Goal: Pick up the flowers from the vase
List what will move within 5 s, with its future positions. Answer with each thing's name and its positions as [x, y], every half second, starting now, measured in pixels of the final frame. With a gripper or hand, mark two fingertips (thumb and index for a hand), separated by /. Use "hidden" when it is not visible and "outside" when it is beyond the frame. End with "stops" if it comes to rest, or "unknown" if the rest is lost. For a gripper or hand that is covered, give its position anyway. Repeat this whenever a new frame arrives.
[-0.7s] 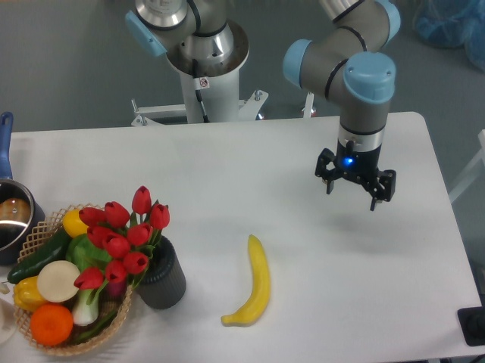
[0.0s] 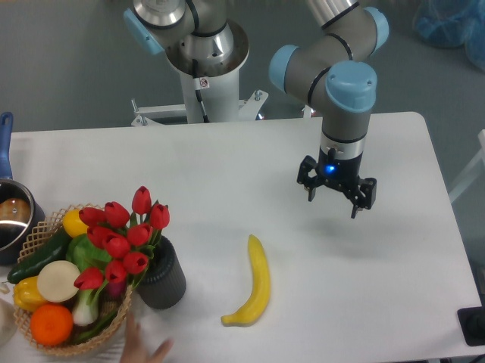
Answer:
red tulip bouquet: [127, 241] [129, 219] [131, 198] [131, 195] [131, 195] [131, 195] [126, 195] [120, 198] [121, 205] [122, 183] [129, 158]
dark ribbed cylindrical vase: [158, 272] [159, 254] [160, 235] [160, 233] [160, 233] [160, 233] [158, 235] [155, 235] [154, 228] [151, 226] [150, 225]
human hand: [171, 341]/[131, 315] [171, 347]/[147, 324] [171, 353]/[162, 333] outside outside outside outside outside outside outside outside
gripper: [355, 212]/[315, 197] [300, 223]/[261, 202] [273, 212]/[234, 189] [219, 185]/[183, 159] [170, 191]/[141, 158] [163, 206]/[136, 171] [152, 217]/[127, 179] [131, 203]/[131, 203] [136, 205]/[136, 205] [132, 188]/[132, 188] [135, 163]/[135, 163]

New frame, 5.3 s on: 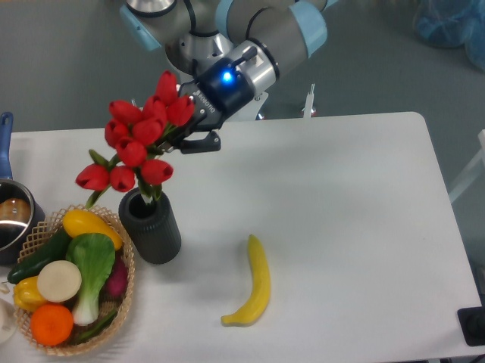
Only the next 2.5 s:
red tulip bouquet: [139, 141] [180, 128] [242, 135] [309, 172] [369, 209] [370, 224]
gripper: [145, 149]/[145, 149] [173, 134]/[173, 134] [238, 136]/[238, 136] [332, 195]/[332, 195] [367, 195]/[367, 195] [368, 204]/[368, 204]

